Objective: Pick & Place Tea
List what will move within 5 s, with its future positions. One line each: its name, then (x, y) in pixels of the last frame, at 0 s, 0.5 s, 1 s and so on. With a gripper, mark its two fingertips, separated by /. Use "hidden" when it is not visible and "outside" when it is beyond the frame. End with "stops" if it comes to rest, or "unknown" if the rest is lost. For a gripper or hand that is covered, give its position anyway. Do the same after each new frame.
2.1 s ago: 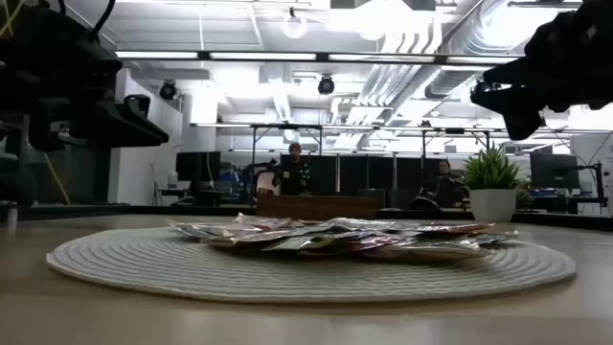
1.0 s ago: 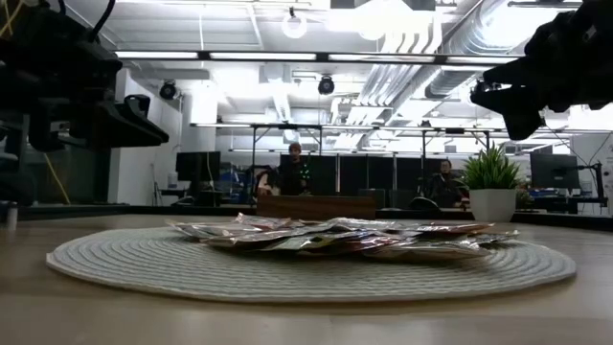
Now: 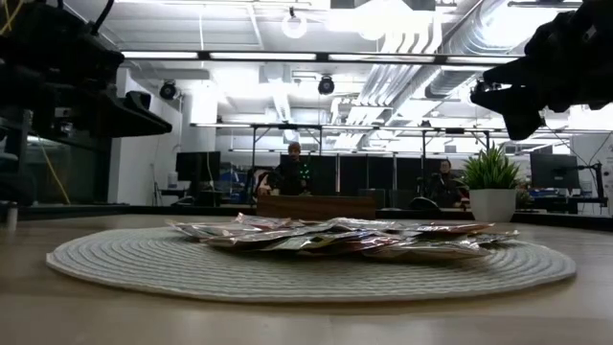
robot's left gripper: (170, 110)/(164, 110) (179, 76)/(174, 75) (197, 43)/(196, 41) (212, 40)/(211, 38) (212, 40)/(211, 38) (211, 46)/(210, 43) (206, 66)/(206, 61) (204, 77)/(203, 73) (204, 113)/(203, 110) (219, 131)/(217, 127) (222, 145)/(220, 141)
robot's right gripper: (483, 80)/(471, 100) (483, 80)/(471, 100) (483, 80)/(471, 100) (482, 73)/(470, 94) (479, 49)/(470, 80) (468, 21)/(463, 48) (433, 36)/(436, 55) (373, 36)/(377, 55) (328, 100)/(331, 104) (296, 143)/(296, 143) (287, 186)/(287, 186)

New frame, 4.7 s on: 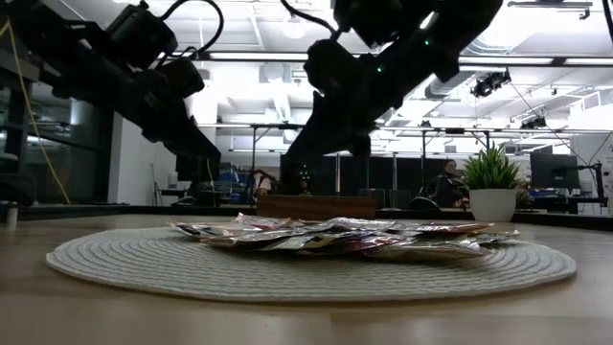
robot's left gripper: (221, 138)/(219, 134) (222, 145)/(220, 141) (225, 141)/(223, 138) (226, 140)/(225, 136) (226, 140)/(225, 136) (225, 144)/(226, 138) (226, 176)/(230, 167) (257, 174)/(262, 164) (247, 189)/(261, 168) (238, 198)/(257, 172) (245, 202)/(265, 174)
robot's right gripper: (286, 161)/(286, 161) (288, 184)/(288, 184) (284, 192)/(284, 192) (275, 208)/(275, 208) (289, 229)/(289, 229) (288, 231)/(288, 231) (286, 230)/(286, 230) (284, 229)/(284, 229) (283, 229)/(283, 229) (283, 229)/(283, 229) (277, 226)/(277, 226)

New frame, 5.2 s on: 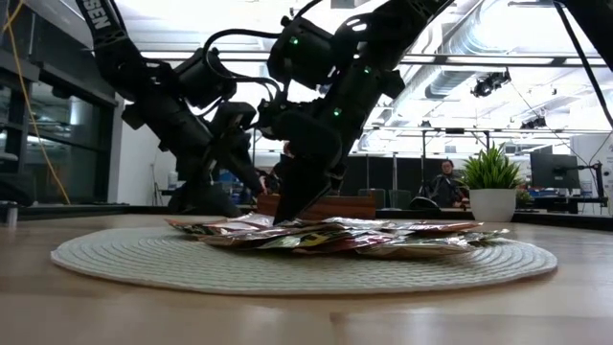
pink tea packet: (437, 227) (437, 227) (437, 227) (435, 227) (434, 227) (433, 227) (430, 226) (425, 226) stops
round woven placemat: (304, 257) (304, 257) (304, 257) (302, 257) (300, 257) (299, 257) (296, 256) (291, 255) stops
pile of foil tea packets: (336, 237) (336, 237) (336, 237) (335, 237) (334, 237) (332, 237) (330, 237) (326, 236) stops
robot's left gripper: (246, 201)/(265, 173) (247, 201)/(266, 172) (247, 200)/(266, 172) (247, 200)/(266, 172) (247, 200)/(266, 172) (247, 201)/(266, 173) (248, 199)/(267, 171) (248, 199)/(267, 171) (252, 196)/(265, 178) (255, 191)/(261, 184) (259, 188)/(259, 188)
robot's right gripper: (277, 226)/(277, 226) (277, 225)/(277, 225) (266, 218)/(266, 218) (273, 223)/(273, 223) (279, 234)/(279, 234) (272, 231)/(272, 231) (270, 230)/(270, 230) (265, 227)/(265, 227) stops

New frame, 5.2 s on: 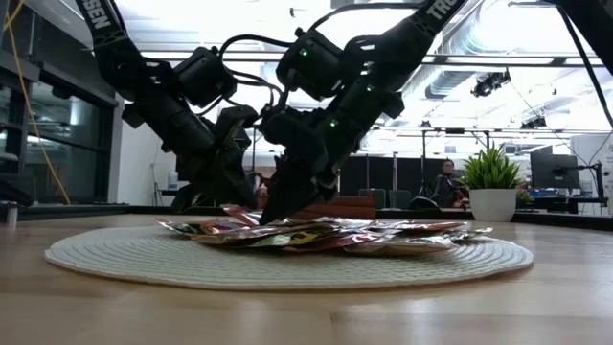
pink tea packet: (250, 217) (271, 205) (288, 166) (287, 137) (294, 148) (292, 164) (284, 184) hidden hidden hidden hidden
robot's left gripper: (259, 189)/(259, 188) (266, 182)/(266, 182) (286, 125)/(286, 125) (267, 110)/(267, 110) (284, 132)/(284, 132) (272, 137)/(272, 137) (277, 152)/(277, 152) (277, 157)/(277, 157) (274, 167)/(276, 164) (278, 136)/(279, 128) (289, 121)/(287, 113)
robot's right gripper: (262, 224)/(262, 224) (274, 177)/(274, 177) (318, 133)/(318, 133) (321, 147)/(321, 147) (328, 136)/(328, 136) (328, 138)/(328, 138) (329, 139)/(329, 139) (329, 140)/(329, 140) (330, 141)/(330, 141) (332, 143)/(332, 143) (364, 173)/(364, 173)

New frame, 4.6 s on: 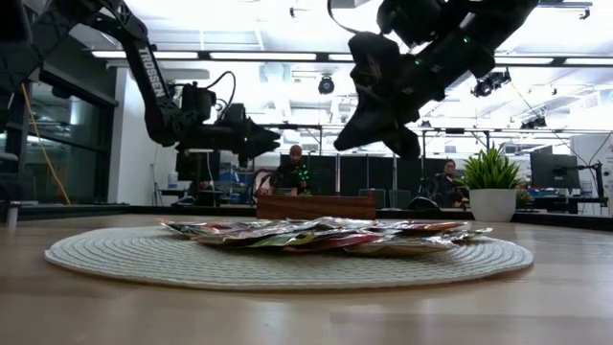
pink tea packet: (423, 226) (423, 226) (423, 226) (423, 226) (423, 226) (423, 226) (422, 226) (417, 225) (412, 225) (407, 225) (402, 224)
round woven placemat: (289, 255) (289, 255) (289, 255) (289, 255) (289, 255) (289, 255) (289, 255) (286, 255) (279, 255) (271, 254) (265, 254)
pile of foil tea packets: (324, 236) (324, 236) (324, 236) (324, 236) (324, 236) (324, 236) (323, 236) (321, 236) (317, 236) (313, 236) (308, 236)
robot's left gripper: (280, 132)/(280, 124) (289, 117)/(287, 108) (312, 109)/(310, 97) (334, 123)/(336, 112) (339, 156)/(341, 146) (345, 152)/(347, 141) (364, 133)/(366, 121) (362, 157)/(365, 146) (360, 180)/(366, 163) (355, 189)/(371, 147) (376, 200)/(394, 158)
robot's right gripper: (336, 148)/(336, 148) (383, 184)/(383, 184) (425, 196)/(425, 196) (448, 190)/(448, 190) (451, 201)/(451, 201) (450, 208)/(450, 208) (446, 211)/(446, 211) (444, 242)/(444, 242) (448, 246)/(448, 246) (442, 243)/(442, 243) (431, 240)/(431, 240)

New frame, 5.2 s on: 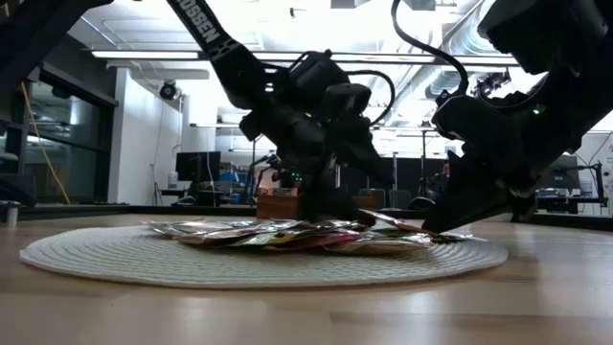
pink tea packet: (401, 224) (400, 218) (404, 217) (407, 203) (390, 147) (312, 151) (289, 159) (287, 166) (285, 173) (282, 181) hidden
robot's left gripper: (381, 196)/(400, 154) (384, 186)/(393, 165) (387, 175)/(387, 174) (387, 172)/(387, 172) (367, 117)/(367, 117) (299, 128)/(299, 128) (278, 136)/(278, 136) (274, 139)/(274, 139) (274, 159)/(274, 159) (269, 164)/(269, 164) (270, 164)/(270, 164)
robot's right gripper: (431, 241)/(431, 241) (430, 240)/(430, 240) (430, 240)/(430, 240) (423, 201)/(423, 201) (426, 159)/(426, 159) (424, 162)/(424, 162) (413, 163)/(413, 163) stops

